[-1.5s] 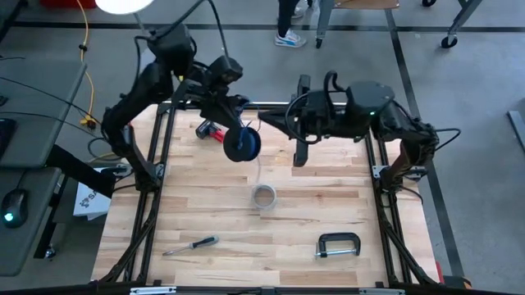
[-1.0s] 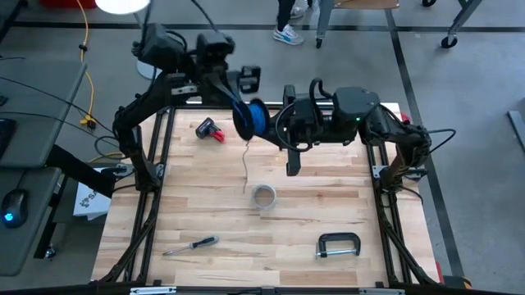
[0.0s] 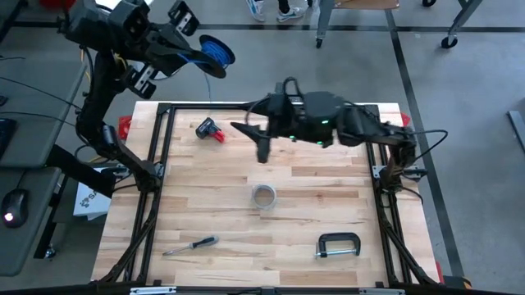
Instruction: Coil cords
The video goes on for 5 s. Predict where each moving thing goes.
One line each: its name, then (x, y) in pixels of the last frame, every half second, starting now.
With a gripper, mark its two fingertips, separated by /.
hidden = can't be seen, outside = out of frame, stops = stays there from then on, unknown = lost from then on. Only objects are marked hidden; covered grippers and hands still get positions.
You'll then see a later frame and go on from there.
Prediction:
black spool of blue cord: (213, 57) (214, 54) (215, 51) (208, 44) (204, 65) (210, 106) (228, 137) (235, 140) (234, 129) (231, 129) (229, 127)
robot's left gripper: (197, 54)/(197, 55) (197, 50)/(197, 50) (197, 50)/(197, 50) (183, 31)/(183, 31) (195, 55)/(195, 55) (206, 90)/(205, 89) (225, 126)/(225, 126) (232, 126)/(231, 126) (226, 116)/(225, 116) (220, 116)/(220, 116) (218, 114)/(218, 114)
robot's right gripper: (233, 123)/(239, 108) (211, 120)/(219, 105) (212, 119)/(213, 118) (227, 117)/(227, 117) (251, 126)/(251, 126) (257, 123)/(257, 123) (256, 114)/(256, 114) (251, 113)/(251, 113) (244, 105)/(244, 105) (232, 101)/(232, 101) (232, 102)/(232, 102)

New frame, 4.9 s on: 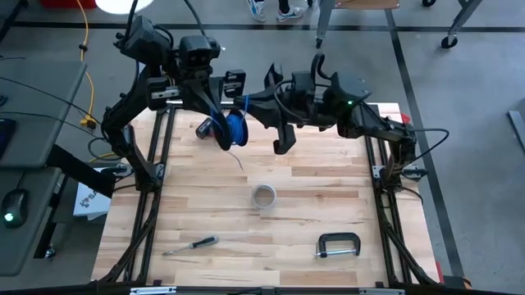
black spool of blue cord: (230, 129) (228, 119) (227, 108) (223, 89) (217, 64) (211, 39) (212, 30) (212, 29) (212, 26) stops
robot's left gripper: (220, 115)/(219, 115) (226, 110)/(225, 110) (218, 100)/(218, 100) (199, 73)/(198, 73) (194, 48)/(194, 49) (193, 32)/(192, 33) (193, 25)/(192, 26) (193, 26)/(192, 26) (192, 19)/(192, 20) (188, 21)/(187, 22) (185, 20)/(185, 21)
robot's right gripper: (235, 99)/(235, 99) (225, 103)/(225, 103) (212, 119)/(212, 119) (214, 116)/(214, 116) (212, 112)/(215, 100) (216, 117)/(222, 102) (215, 115)/(221, 101) (219, 117)/(226, 102) (220, 108)/(228, 94) (220, 103)/(229, 89) (217, 103)/(224, 89)

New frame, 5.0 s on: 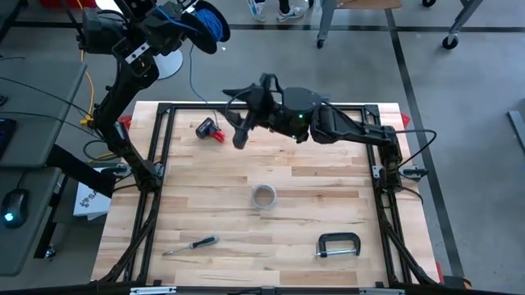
black spool of blue cord: (208, 26) (207, 25) (207, 23) (204, 25) (199, 33) (193, 40) (206, 68) (223, 101) (249, 134) (259, 146) (258, 128)
robot's left gripper: (185, 20)/(185, 21) (185, 18)/(185, 18) (185, 17)/(185, 17) (185, 12)/(185, 12) (195, 13)/(195, 13) (183, 37)/(183, 37) (177, 22)/(177, 22) (214, 86)/(213, 86) (242, 122)/(242, 122) (253, 132)/(253, 132) (246, 111)/(245, 111)
robot's right gripper: (217, 103)/(224, 89) (217, 104)/(225, 91) (217, 107)/(221, 99) (226, 104)/(226, 104) (257, 123)/(257, 123) (290, 110)/(290, 110) (301, 114)/(301, 114) (299, 108)/(299, 108) (294, 104)/(294, 104) (277, 107)/(277, 107) (252, 116)/(252, 116)

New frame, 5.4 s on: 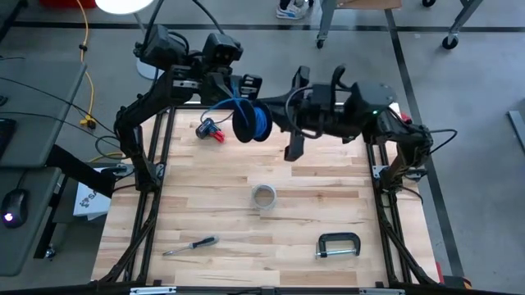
black spool of blue cord: (252, 121) (241, 117) (243, 102) (234, 110) (241, 113) (250, 121) (249, 124) (240, 123) (246, 124) (252, 130) (252, 132)
robot's left gripper: (241, 107)/(241, 107) (230, 103)/(229, 103) (233, 86)/(233, 86) (220, 94)/(220, 94) (232, 95)/(232, 94) (242, 109)/(241, 109) (239, 110)/(238, 110) (228, 104)/(227, 104) (233, 108)/(232, 108) (243, 114)/(243, 114) (233, 118)/(233, 118)
robot's right gripper: (252, 103)/(252, 103) (274, 80)/(274, 80) (284, 72)/(284, 72) (282, 64)/(282, 64) (285, 63)/(285, 63) (278, 61)/(278, 61) (279, 64)/(279, 64) (281, 64)/(281, 64) (284, 61)/(284, 61) (276, 62)/(276, 62) (280, 63)/(280, 63)

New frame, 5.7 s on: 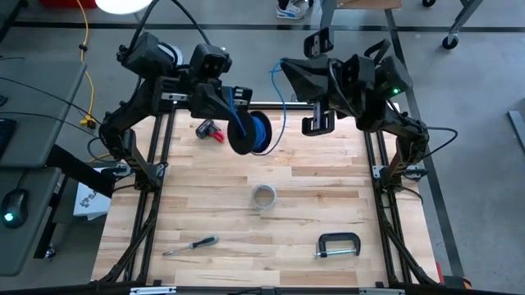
black spool of blue cord: (249, 132) (256, 143) (247, 154) (233, 150) (229, 135) (238, 104) (230, 75) (233, 65) (231, 57) (221, 45) (211, 33)
robot's left gripper: (236, 119)/(235, 119) (244, 129)/(244, 128) (237, 147)/(236, 147) (230, 138)/(229, 137) (218, 116)/(217, 116) (222, 91)/(221, 91) (205, 61)/(205, 61) (221, 65)/(220, 65) (213, 51)/(213, 51) (204, 52)/(204, 53) (195, 34)/(195, 34)
robot's right gripper: (282, 61)/(282, 61) (282, 62)/(282, 62) (283, 49)/(283, 49) (263, 51)/(263, 51) (256, 73)/(256, 73) (263, 79)/(263, 79) (274, 69)/(274, 69) (265, 95)/(274, 78) (228, 110)/(235, 93) (217, 110)/(220, 103) (222, 116)/(222, 116)

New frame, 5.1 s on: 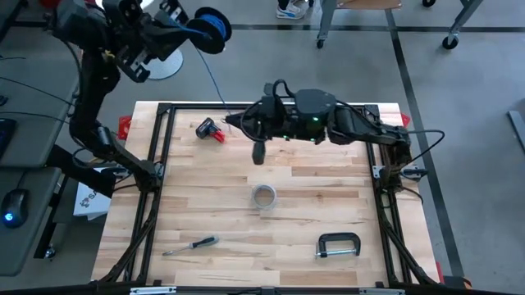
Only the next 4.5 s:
black spool of blue cord: (209, 30) (203, 61) (218, 94) (241, 113) (261, 114) (254, 73) (238, 49) (231, 46) stops
robot's left gripper: (193, 31)/(192, 31) (191, 55)/(191, 55) (201, 79)/(201, 79) (237, 111)/(237, 111) (250, 101)/(250, 101) (237, 61)/(236, 61) (220, 40)/(219, 40) (209, 40)/(209, 40) stops
robot's right gripper: (226, 118)/(226, 118) (251, 109)/(251, 109) (259, 98)/(259, 98) (260, 90)/(260, 90) (248, 114)/(248, 114) (247, 112)/(247, 112) (239, 110)/(243, 98) (242, 101)/(250, 88) (240, 87)/(247, 74) (238, 91)/(244, 77)

